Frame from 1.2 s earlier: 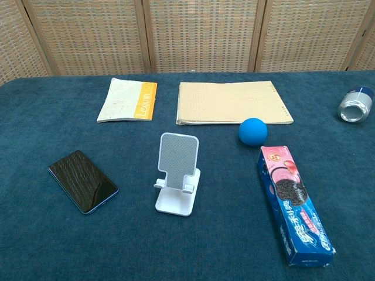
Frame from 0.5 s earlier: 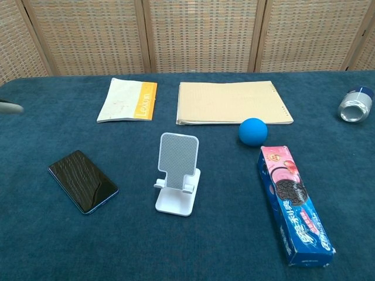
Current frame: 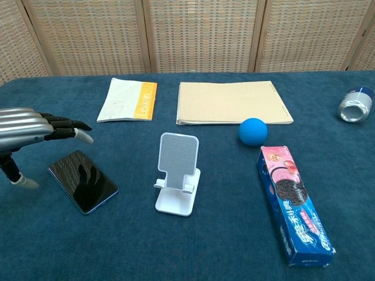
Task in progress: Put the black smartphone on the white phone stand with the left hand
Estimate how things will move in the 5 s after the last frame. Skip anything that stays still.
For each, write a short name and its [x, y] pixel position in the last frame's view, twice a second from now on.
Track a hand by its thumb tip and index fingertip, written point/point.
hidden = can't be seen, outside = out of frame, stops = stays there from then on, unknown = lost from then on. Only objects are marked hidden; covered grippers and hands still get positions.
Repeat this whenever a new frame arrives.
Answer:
black smartphone: [83, 181] [83, 181] [83, 181] [83, 179] [82, 153] [103, 107] [159, 77] [177, 109] [177, 124] [175, 134] [175, 139]
silver five-fingered robot hand: [37, 186]/[93, 142] [54, 195]/[108, 161] [63, 199]/[113, 171] [68, 199]/[113, 175] [70, 176]/[110, 150] [91, 137]/[136, 116] [142, 117]/[197, 112] [156, 151]/[210, 149] [155, 164]/[207, 165] [153, 173]/[203, 176] [151, 178]/[207, 180]

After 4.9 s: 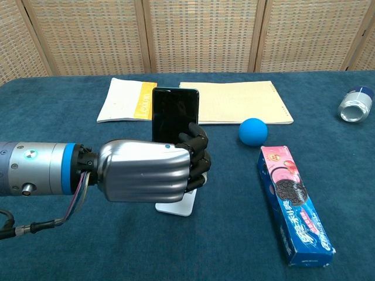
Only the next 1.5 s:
silver five-fingered robot hand: [152, 177]/[202, 180] [144, 180]/[230, 179] [125, 108]/[227, 78] outside

